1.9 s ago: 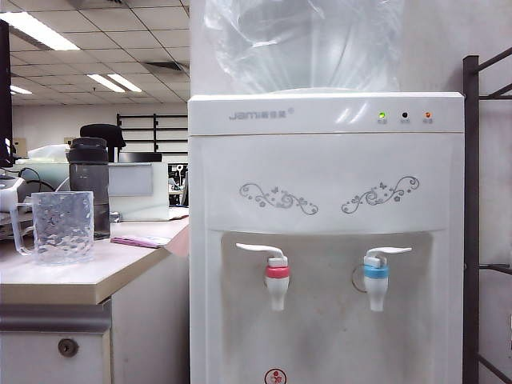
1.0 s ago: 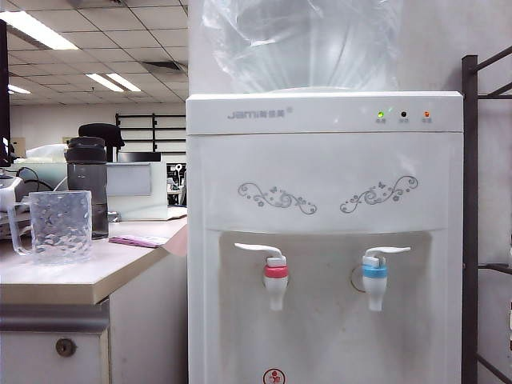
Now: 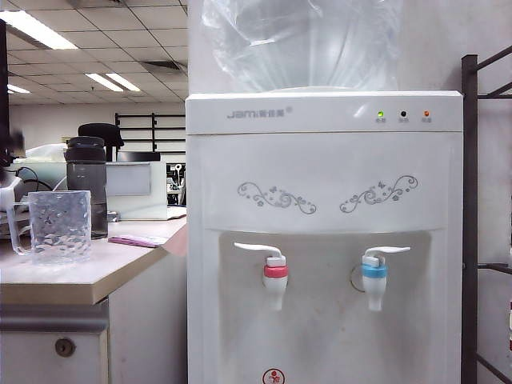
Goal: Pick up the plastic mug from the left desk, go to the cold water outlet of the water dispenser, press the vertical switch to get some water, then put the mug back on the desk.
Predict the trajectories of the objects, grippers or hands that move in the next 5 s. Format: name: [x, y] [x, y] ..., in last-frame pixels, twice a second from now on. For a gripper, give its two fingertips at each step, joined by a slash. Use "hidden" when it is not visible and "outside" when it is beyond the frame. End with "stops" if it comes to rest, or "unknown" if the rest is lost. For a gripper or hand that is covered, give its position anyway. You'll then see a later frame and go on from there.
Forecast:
clear plastic mug: [57, 227] [63, 226] [87, 225] [94, 224] [98, 224] [102, 223] [105, 218] [102, 198] [116, 91] [191, 58] [269, 70]
robot's left gripper: outside/[5, 178] outside/[29, 224] [26, 220]/[59, 217] [33, 230]/[65, 227] [39, 225]/[69, 224] [57, 226]/[77, 225] [70, 225]/[71, 225] [71, 201]/[73, 201] [58, 103]/[60, 103] [163, 94]/[165, 93] [221, 92]/[224, 91]

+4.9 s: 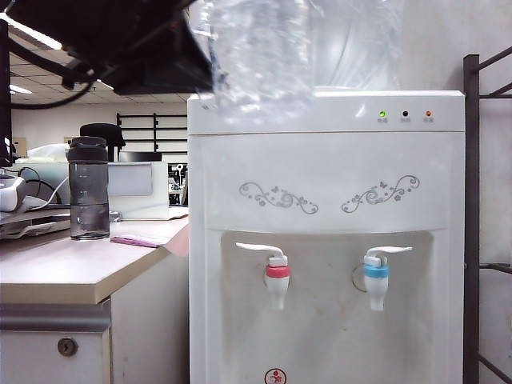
clear plastic mug: [258, 51] [320, 152] [347, 270] [390, 303] [401, 306] [402, 306] [402, 305] [402, 304] [402, 302] [373, 314] [363, 321]
robot's left gripper: [215, 86]/[217, 84] [265, 168]/[267, 167] [288, 268]/[291, 268] [325, 286]/[328, 286] [339, 304]/[342, 304] [340, 299]/[343, 299] [340, 299]/[343, 299] [340, 299]/[343, 299] [340, 299]/[343, 298] [334, 301]/[337, 301] [307, 319]/[310, 319]

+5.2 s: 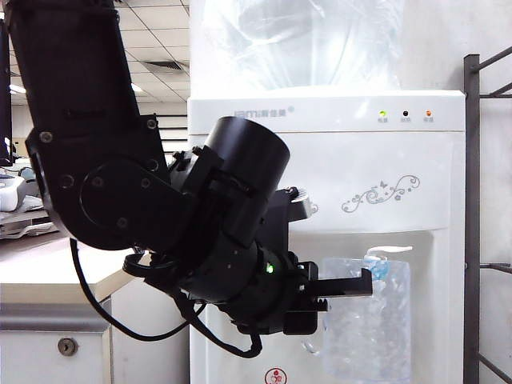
clear plastic mug: [364, 322] [402, 303] [407, 289] [405, 276] [383, 291] [370, 308] [358, 321] [371, 342] [390, 321] [395, 316] [376, 352]
robot's left gripper: [308, 318]/[311, 318] [345, 305]/[348, 305] [350, 293]/[352, 293] [351, 277]/[354, 277] [330, 292]/[333, 292] [321, 308]/[324, 308] [305, 319]/[307, 319] [320, 347]/[323, 347] [327, 288]/[329, 288] [328, 289]/[331, 289] [306, 356]/[309, 356]

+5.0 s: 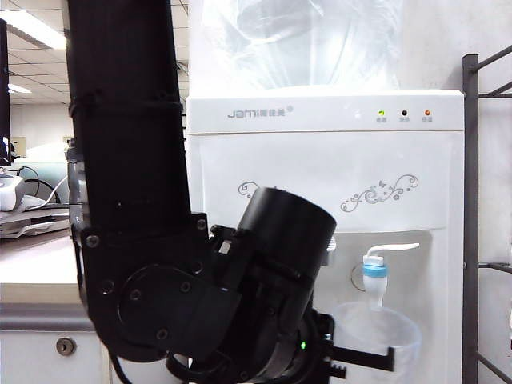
clear plastic mug: [374, 354] [395, 360] [376, 357] [376, 350] [383, 346] stops
robot's left gripper: [308, 354]/[311, 355] [339, 362]/[341, 363] [302, 350]/[304, 350] [308, 344]/[310, 344] [320, 337]/[322, 337] stops
robot's right gripper: outside outside outside outside outside outside [494, 107]/[494, 107] [462, 162]/[462, 162] [445, 180]/[445, 180] [407, 201]/[407, 201] [398, 225]/[398, 225]

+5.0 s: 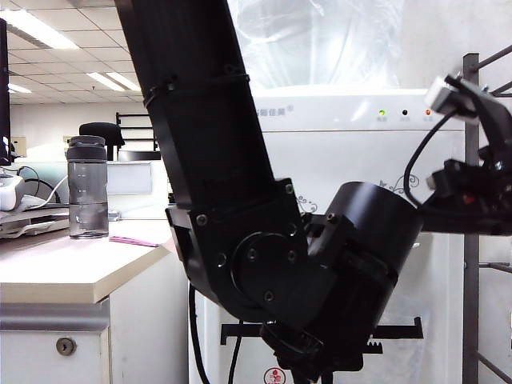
robot's right gripper: [398, 226]/[398, 226] [403, 231]/[403, 231] [404, 231]/[404, 231] [402, 231]/[402, 231] [400, 233]/[400, 233] [391, 249]/[391, 249] [387, 252]/[387, 252] [385, 256]/[385, 256] [401, 310]/[401, 310] [393, 255]/[393, 255] [408, 223]/[408, 223]

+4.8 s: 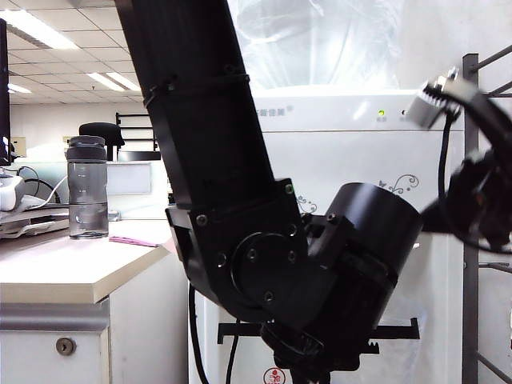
robot's right gripper: [402, 229]/[402, 229] [407, 230]/[407, 230] [391, 244]/[391, 244] [391, 248]/[391, 248] [392, 252]/[392, 252] [392, 254]/[392, 254] [393, 255]/[393, 255] [389, 257]/[389, 257] [390, 260]/[390, 260] [419, 317]/[419, 317] [414, 258]/[414, 258]

